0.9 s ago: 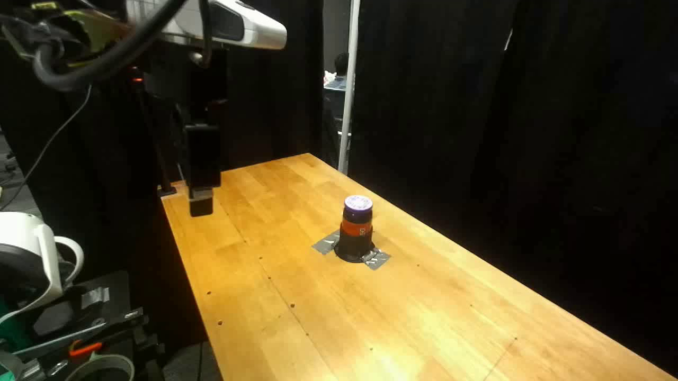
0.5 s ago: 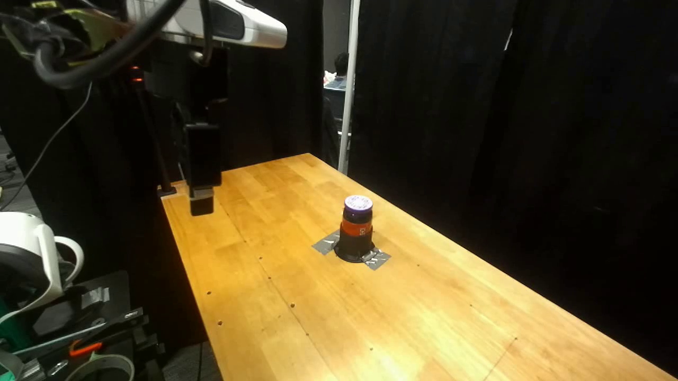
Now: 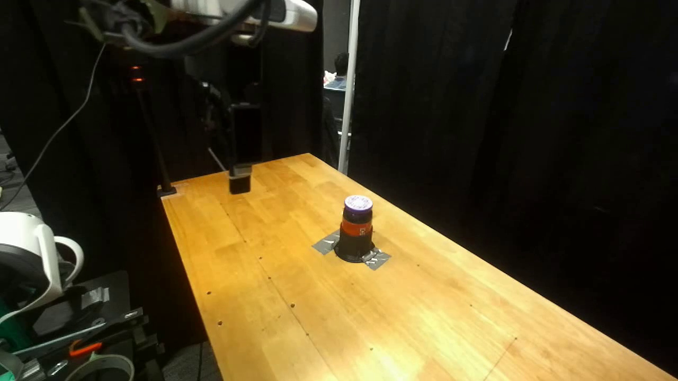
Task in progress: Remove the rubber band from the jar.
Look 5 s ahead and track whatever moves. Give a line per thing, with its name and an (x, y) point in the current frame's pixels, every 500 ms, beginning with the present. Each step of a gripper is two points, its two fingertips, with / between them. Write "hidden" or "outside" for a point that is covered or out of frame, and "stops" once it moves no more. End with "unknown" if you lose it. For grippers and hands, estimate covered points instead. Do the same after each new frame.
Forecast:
thin rubber band: (230, 163) (315, 151) (342, 163) (355, 174) (369, 183) (371, 191) (363, 200) (347, 209) (344, 215) stops
gripper: (241, 193)/(221, 164) (334, 168)/(302, 147) (360, 186)/(328, 168) (374, 193)/(344, 176) (389, 199)/(359, 182) (388, 214)/(359, 196) (375, 220)/(347, 201) (359, 226)/(330, 209) (356, 233)/(326, 217) (363, 229)/(333, 216) (355, 235)/(326, 223)

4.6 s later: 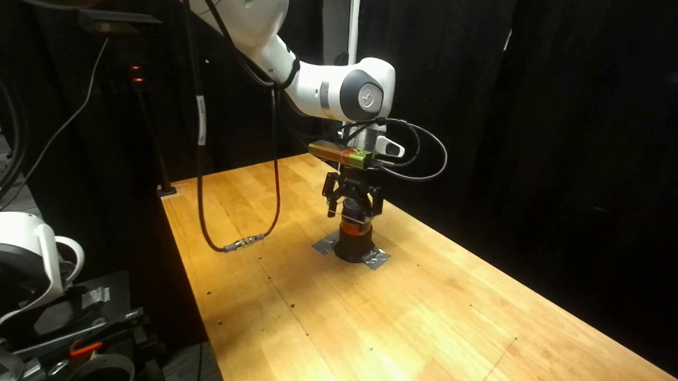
gripper: (362, 230)/(333, 217) (353, 236)/(324, 223) (348, 237)/(319, 227) (347, 234)/(318, 224) (352, 223)/(326, 214) (339, 223)/(330, 220) (337, 221)/(333, 219) (329, 229)/(327, 228) (329, 222)/(327, 221) (327, 215)/(325, 214) (322, 219)/(318, 217)

